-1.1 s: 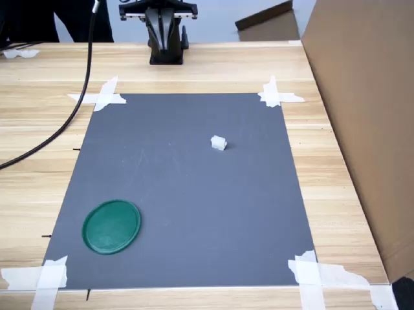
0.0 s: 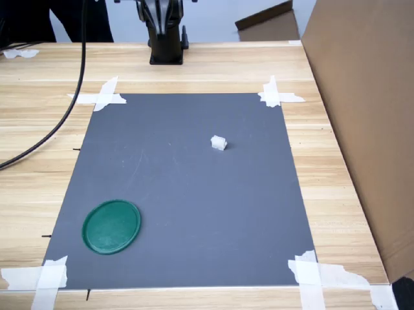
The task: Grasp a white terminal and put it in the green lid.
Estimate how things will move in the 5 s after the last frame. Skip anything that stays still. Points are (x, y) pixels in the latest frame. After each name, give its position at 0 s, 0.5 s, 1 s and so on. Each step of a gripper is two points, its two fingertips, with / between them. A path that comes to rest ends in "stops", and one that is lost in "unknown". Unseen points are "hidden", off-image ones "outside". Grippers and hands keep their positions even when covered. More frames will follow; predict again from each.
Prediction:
gripper: (160, 39)/(160, 39) (160, 37)/(160, 37) (193, 27)/(186, 32) (198, 34)/(167, 56) (206, 58)/(181, 83) (248, 70)/(218, 98) (266, 80)/(250, 108) (234, 102)/(211, 129) (224, 105)/(209, 133) (226, 120)/(213, 148) (227, 126)/(213, 154)

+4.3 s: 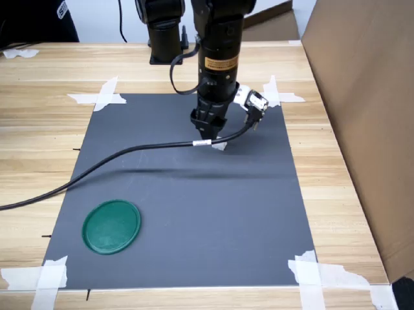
white terminal block: (219, 143) (219, 143) (219, 143) (219, 143) (219, 143) (186, 145) (144, 147) hidden hidden hidden hidden
gripper: (219, 114)/(208, 143) (227, 125)/(213, 153) (222, 127)/(208, 154) (226, 131)/(212, 157) (223, 131)/(211, 154) (222, 140)/(220, 144) (179, 130)/(174, 134) (109, 176)/(101, 179) (110, 213)/(103, 216) (127, 203)/(85, 226) (116, 165)/(54, 182)

